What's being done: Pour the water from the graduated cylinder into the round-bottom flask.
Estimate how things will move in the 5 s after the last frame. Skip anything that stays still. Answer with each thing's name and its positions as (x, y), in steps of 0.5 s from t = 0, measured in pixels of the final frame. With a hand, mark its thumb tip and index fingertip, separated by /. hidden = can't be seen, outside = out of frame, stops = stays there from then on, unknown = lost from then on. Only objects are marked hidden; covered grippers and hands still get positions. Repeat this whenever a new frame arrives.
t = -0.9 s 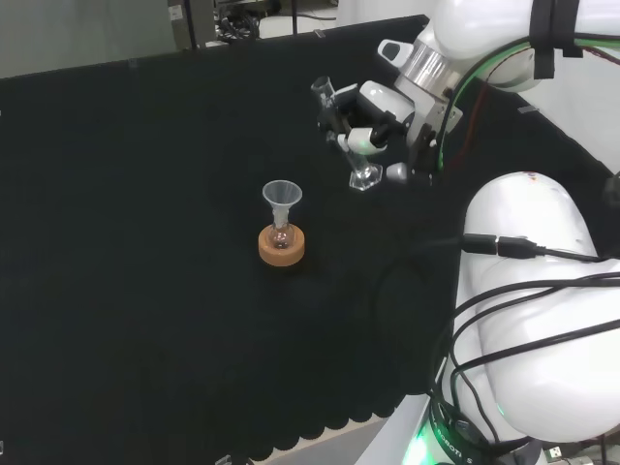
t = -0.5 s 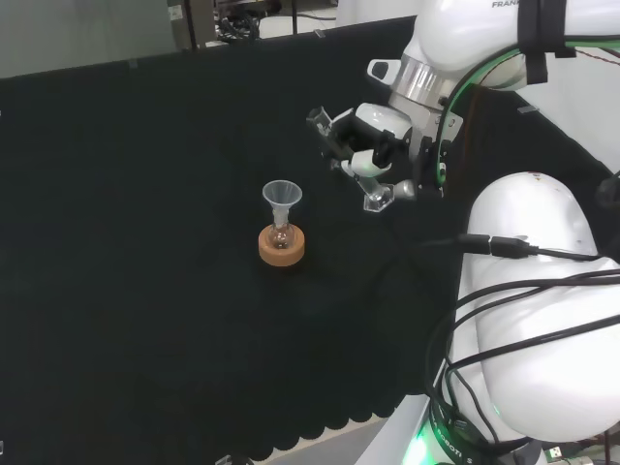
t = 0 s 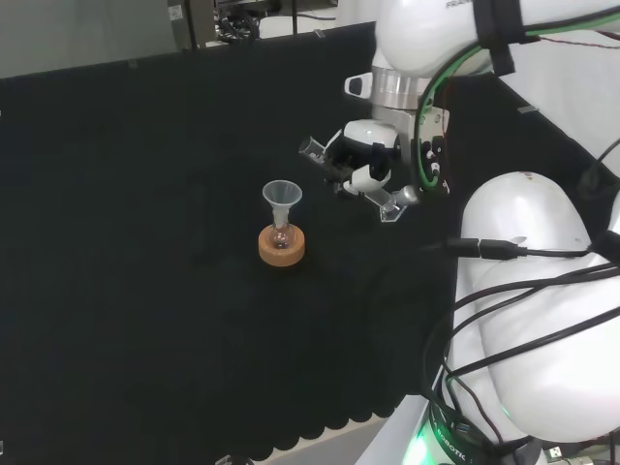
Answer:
white and black robot hand: (338, 188)/(329, 169) (331, 197)/(324, 177) (331, 200)/(323, 178) (336, 199)/(325, 178) (342, 195)/(330, 175) (339, 196)/(327, 176) (336, 194)/(325, 176) (334, 192)/(323, 174) stops

